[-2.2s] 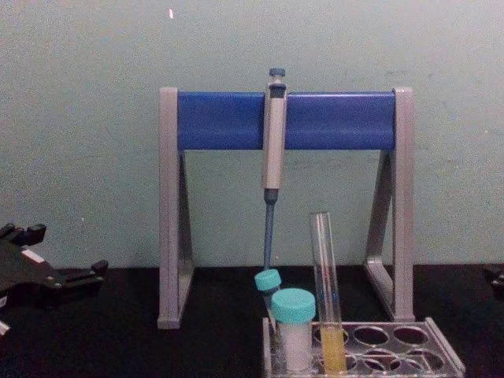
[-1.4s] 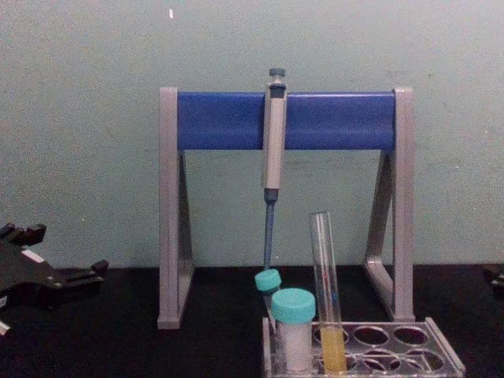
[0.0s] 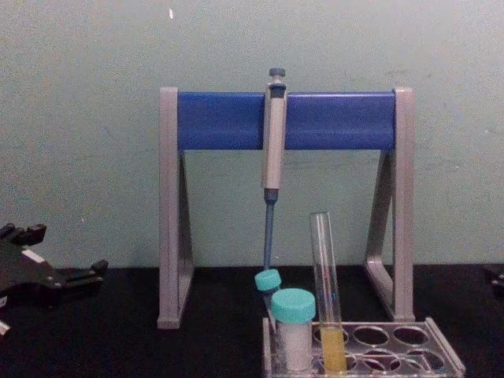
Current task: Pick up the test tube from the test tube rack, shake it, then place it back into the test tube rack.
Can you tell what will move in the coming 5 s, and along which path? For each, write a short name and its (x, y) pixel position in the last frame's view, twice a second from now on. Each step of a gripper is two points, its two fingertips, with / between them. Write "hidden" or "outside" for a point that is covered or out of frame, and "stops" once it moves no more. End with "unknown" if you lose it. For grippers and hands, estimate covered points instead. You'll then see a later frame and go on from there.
robot's right gripper: (490, 271)/outside (490, 270)/outside (489, 274)/outside (466, 279)/outside (405, 281)/(463, 250) (347, 283)/(402, 254) (315, 282)/(368, 253) (297, 279)/(350, 251) (295, 279)/(347, 252) (301, 275)/(341, 253) (316, 268)/(331, 260)

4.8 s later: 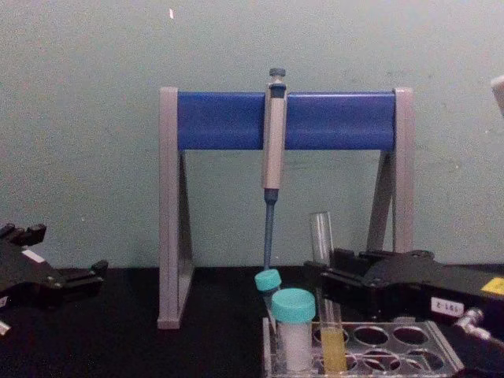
glass test tube with yellow liquid: (328, 296) (329, 296) (330, 295) (337, 288) (350, 277) (358, 231) (365, 192) (373, 183) (413, 195) (397, 192) (367, 185)
robot's right gripper: (309, 270)/(335, 257) (318, 267)/(330, 260) (318, 265)/(331, 259) (329, 255)/(341, 249) (345, 235)/(357, 229) (354, 179)/(367, 173) (360, 142)/(373, 138) (369, 137)/(382, 133) (416, 144)/(429, 140) (370, 153)/(383, 149) (355, 139)/(368, 135)

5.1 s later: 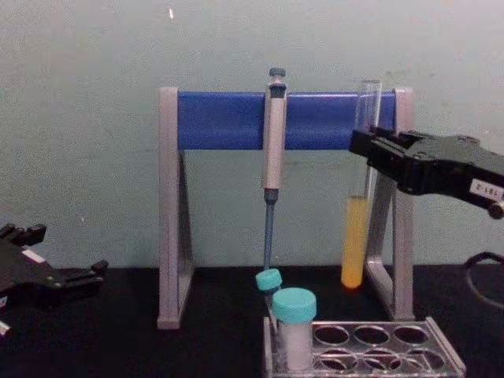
glass test tube with yellow liquid: (361, 183) (390, 189) (405, 196) (370, 205) (358, 191) (373, 189) (393, 191) (390, 196) (365, 205) (371, 194) (377, 185)
robot's right gripper: (358, 137)/(371, 134) (376, 138)/(389, 134) (410, 150)/(423, 146) (361, 154)/(374, 150) (353, 142)/(366, 138) (370, 141)/(382, 138) (385, 139)/(398, 135) (415, 156)/(428, 152) (365, 158)/(378, 154) (357, 142)/(370, 138) (376, 135)/(389, 131)

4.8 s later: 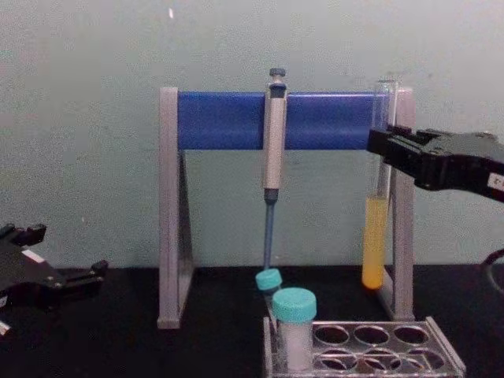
glass test tube with yellow liquid: (380, 184) (374, 187) (368, 190) (354, 211) (345, 238) (342, 259) (339, 277) (337, 293) stops
robot's right gripper: (374, 137)/(388, 133) (376, 137)/(389, 133) (371, 139)/(384, 136) (347, 158)/(359, 154) (340, 187)/(352, 182) (337, 204)/(349, 199) (334, 239)/(346, 234) (329, 266)/(341, 260) (329, 269)/(341, 262) (317, 273)/(347, 258) (307, 279)/(358, 254)

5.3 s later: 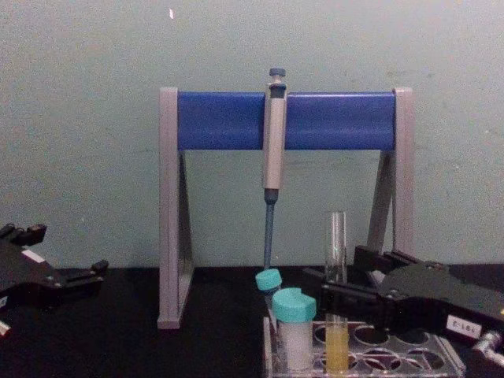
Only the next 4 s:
robot's right gripper: (307, 279)/(358, 253) (311, 236)/(364, 212) (398, 130)/(464, 107) (453, 210)/outside (457, 299)/outside (455, 329)/outside stops

